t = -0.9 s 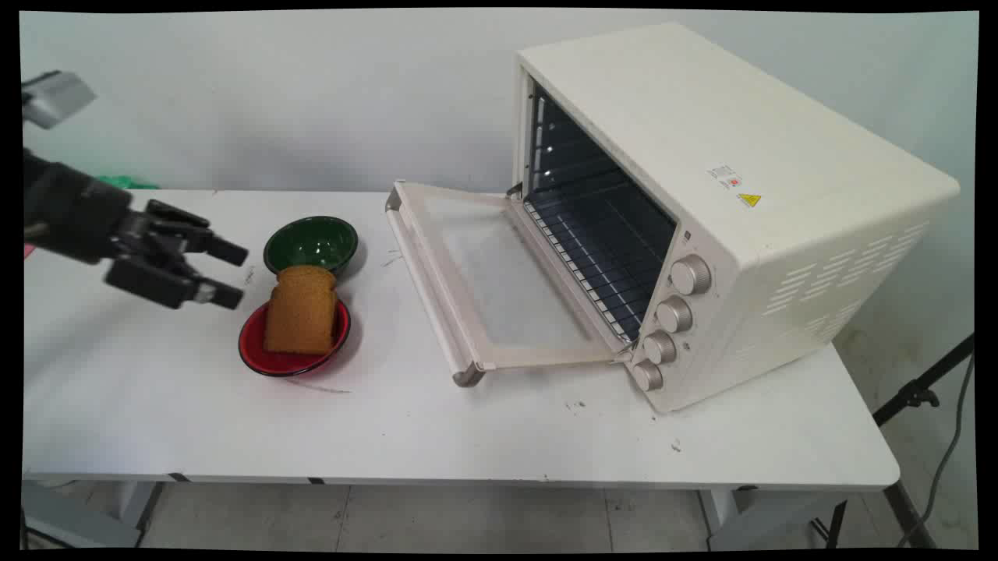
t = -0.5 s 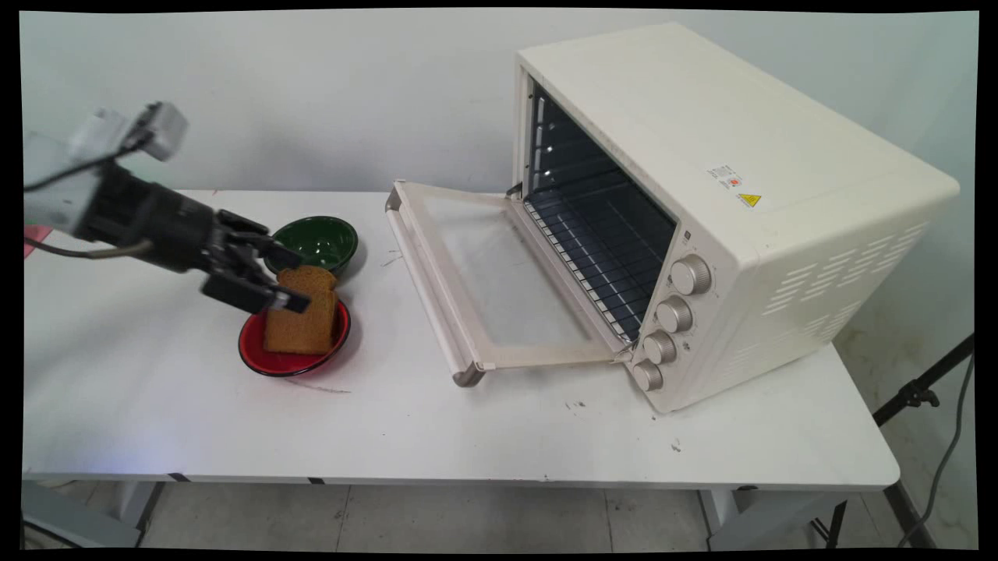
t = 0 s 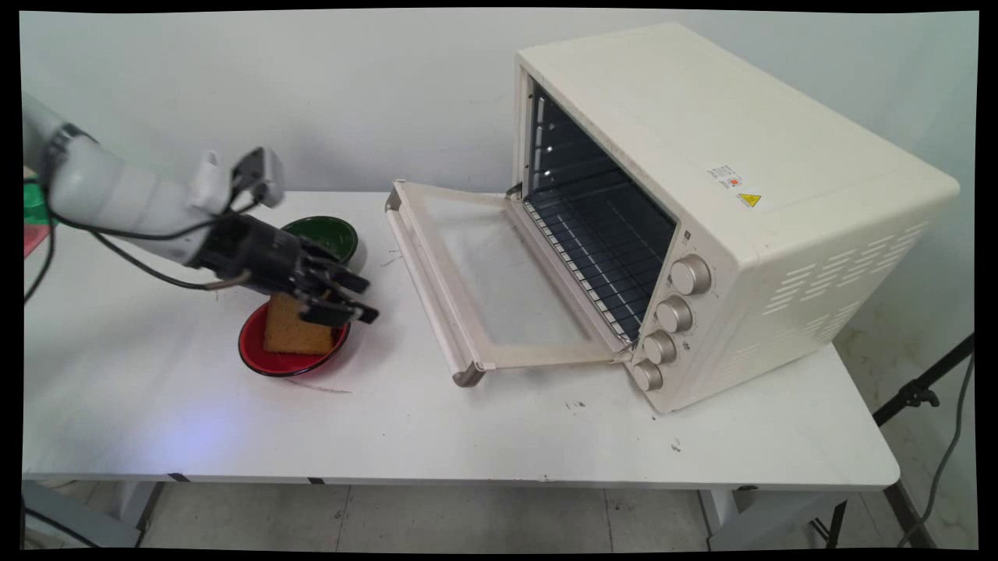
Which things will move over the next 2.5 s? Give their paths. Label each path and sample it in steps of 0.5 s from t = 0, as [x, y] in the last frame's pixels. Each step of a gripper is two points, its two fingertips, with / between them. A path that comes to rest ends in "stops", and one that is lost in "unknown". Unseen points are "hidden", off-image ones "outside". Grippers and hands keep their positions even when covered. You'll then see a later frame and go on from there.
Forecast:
white oven door with glass window: [496, 279] [496, 279] [497, 278] [502, 269] [511, 255] [518, 245]
black robot gripper: [366, 285]/[376, 316] [403, 296]/[406, 316] [437, 303]/[434, 314] [452, 284]/[448, 293] [469, 257]/[465, 265] [479, 238]/[476, 246]

